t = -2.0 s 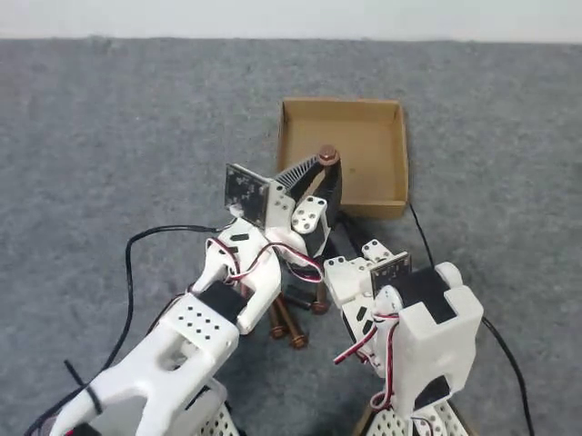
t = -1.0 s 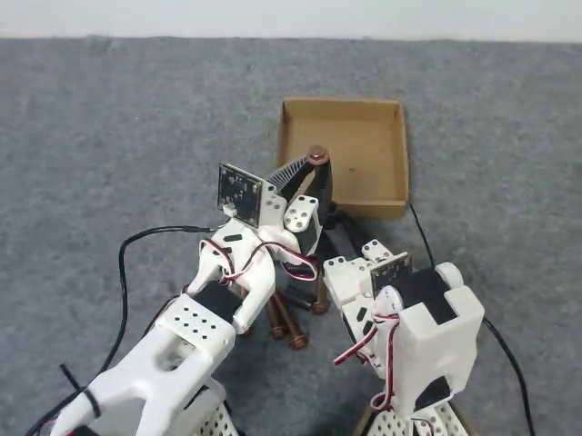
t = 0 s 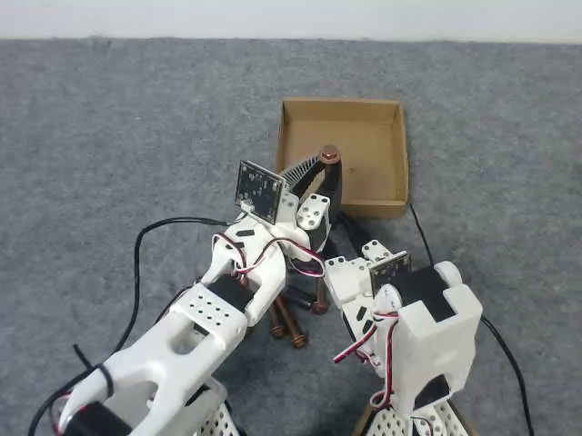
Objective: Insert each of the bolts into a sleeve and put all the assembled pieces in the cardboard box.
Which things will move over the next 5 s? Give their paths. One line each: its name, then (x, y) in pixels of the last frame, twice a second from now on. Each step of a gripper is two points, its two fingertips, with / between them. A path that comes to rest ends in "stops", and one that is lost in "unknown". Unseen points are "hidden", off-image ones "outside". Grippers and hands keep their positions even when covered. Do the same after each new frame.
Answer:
copper bolt: (327, 173) (327, 177) (327, 179) (327, 177) (326, 178) (326, 185) (330, 193) (330, 199) (332, 201) (338, 208) (341, 212)
left gripper: (321, 159)/(337, 163) (322, 162)/(338, 167) (320, 164)/(337, 169) (319, 161)/(335, 166) (318, 162)/(335, 167) (318, 172)/(334, 176) (323, 180)/(339, 184) (324, 187)/(340, 192) (321, 185)/(342, 192) (319, 193)/(348, 203) (297, 183)/(332, 191)

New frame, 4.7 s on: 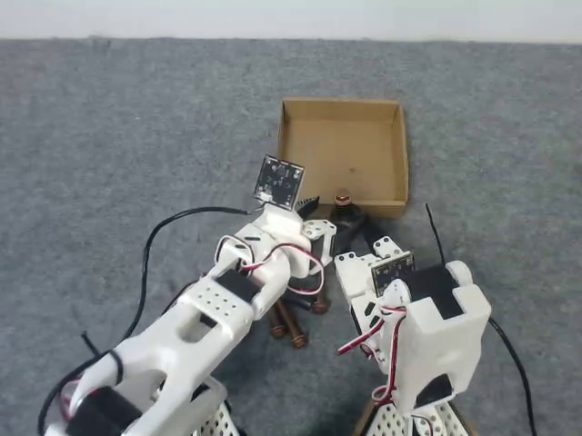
copper bolt: (341, 212) (341, 212) (341, 211) (346, 209) (365, 189) (385, 147) (396, 126) (393, 147) (389, 155) (386, 157) (385, 161)
black sleeve: (342, 210) (342, 210) (342, 209) (346, 207) (364, 184) (384, 141) (397, 115) hidden hidden (386, 147) (385, 151)
left gripper: (318, 198)/(351, 209) (283, 172)/(320, 179) (205, 172)/(215, 172) (148, 212)/(158, 212) (153, 237)/(163, 238) (154, 240)/(164, 241) (169, 247)/(178, 248) (178, 253)/(187, 255) stops
right gripper: (334, 213)/(352, 208) (334, 213)/(352, 208) (334, 213)/(352, 208) (338, 210)/(356, 205) (355, 186)/(374, 182) (375, 144)/(394, 139) (388, 122)/(406, 120) (384, 137)/(402, 136) (379, 145)/(398, 144) (376, 146)/(398, 143) (351, 154)/(376, 149)

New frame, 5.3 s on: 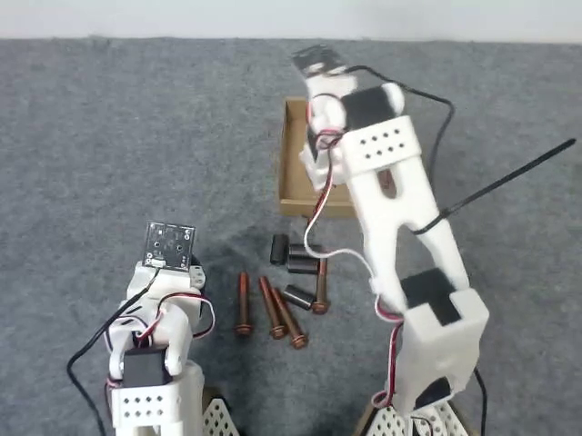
copper bolt: (321, 283) (321, 283) (321, 283) (321, 283) (321, 283) (321, 283) (322, 284) (323, 285) (323, 284) (329, 278) (328, 244)
right gripper: (316, 169)/(341, 160) (307, 224)/(330, 214) (307, 264)/(327, 253) (308, 263)/(329, 253) (310, 268)/(331, 258) (310, 269)/(332, 260) (310, 267)/(332, 258) (312, 269)/(333, 262) (313, 267)/(332, 261) (316, 259)/(329, 253) (302, 228)/(312, 220)

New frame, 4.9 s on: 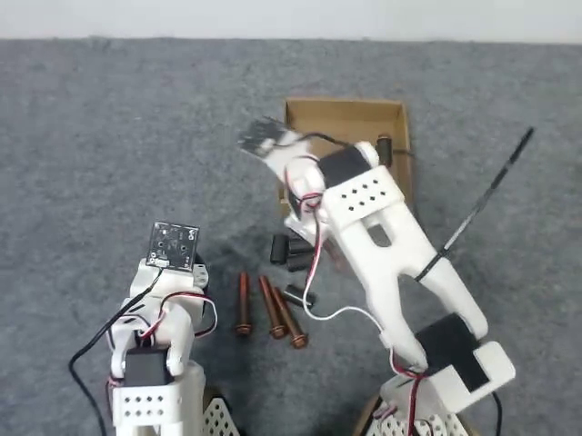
copper bolt: (328, 244) hidden (223, 222) stops
black sleeve: (304, 245) (304, 245) (304, 245) (304, 245) (304, 245) hidden hidden hidden hidden hidden (333, 249)
left gripper: (185, 253)/(194, 255) (179, 251)/(188, 253) (176, 250)/(185, 252) (173, 250)/(182, 252) (171, 250)/(180, 252) (172, 250)/(181, 252) (174, 251)/(183, 253) stops
right gripper: (312, 228)/(324, 221) (262, 226)/(266, 215) (235, 225)/(235, 210) (268, 207)/(277, 190) (311, 219)/(326, 203) (312, 248)/(326, 229) (303, 256)/(314, 234) (302, 256)/(310, 233) (302, 257)/(306, 233) (306, 259)/(311, 239) (329, 255)/(338, 240)

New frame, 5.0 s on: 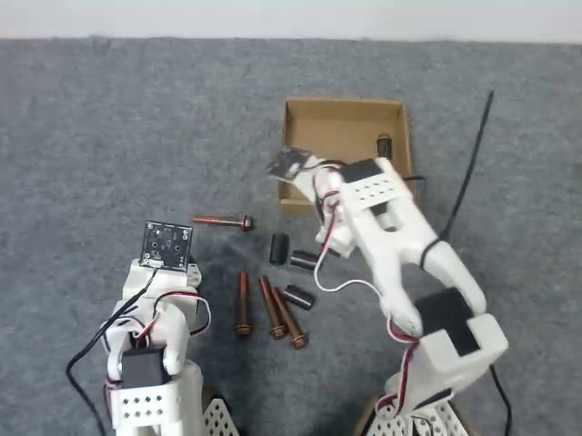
copper bolt: (223, 222) (223, 222) (223, 222) (223, 222) (223, 222) hidden hidden (216, 208) (195, 211) (199, 227) (197, 234)
left gripper: (178, 253)/(187, 254) (178, 253)/(187, 254) (174, 247)/(184, 250) (177, 230)/(192, 238) (196, 213)/(213, 229) (207, 210)/(221, 224) (218, 207)/(228, 219) (212, 188)/(226, 192) (185, 190)/(200, 188) (189, 207)/(204, 205) (187, 213)/(201, 211)
right gripper: (329, 255)/(338, 240) (374, 276)/(388, 265) (401, 290)/(419, 283) (403, 292)/(420, 285) (403, 292)/(421, 285) (405, 291)/(422, 284) (406, 290)/(424, 282) (406, 290)/(424, 282) (406, 292)/(423, 285) (406, 292)/(423, 285) (401, 261)/(419, 256)

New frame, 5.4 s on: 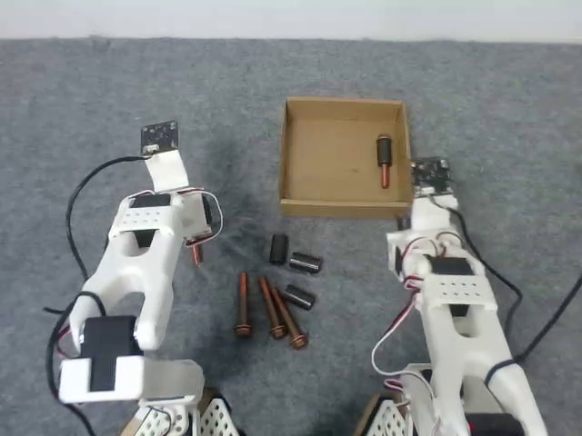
copper bolt: (194, 237) (194, 237) (195, 235) (199, 232) (201, 228) (203, 225) (208, 216) (218, 197) (246, 148) (279, 126) (312, 160)
black sleeve: (405, 225) (384, 191) (371, 158) (365, 133) (345, 136) (325, 169) (328, 192) (329, 210) (326, 213) (321, 217) (321, 218)
left gripper: (184, 216)/(198, 213) (184, 216)/(198, 213) (185, 214)/(200, 212) (189, 210)/(203, 208) (191, 206)/(206, 204) (193, 203)/(208, 201) (200, 195)/(214, 193) (210, 176)/(225, 176) (239, 131)/(254, 132) (271, 110)/(288, 114) (304, 145)/(321, 150)
right gripper: (397, 230)/(416, 226) (375, 196)/(395, 191) (361, 163)/(382, 159) (355, 137)/(376, 134) (335, 140)/(356, 137) (316, 174)/(336, 168) (318, 197)/(338, 191) (319, 216)/(340, 210) (316, 218)/(337, 212) (311, 223)/(332, 215) (311, 223)/(332, 216)

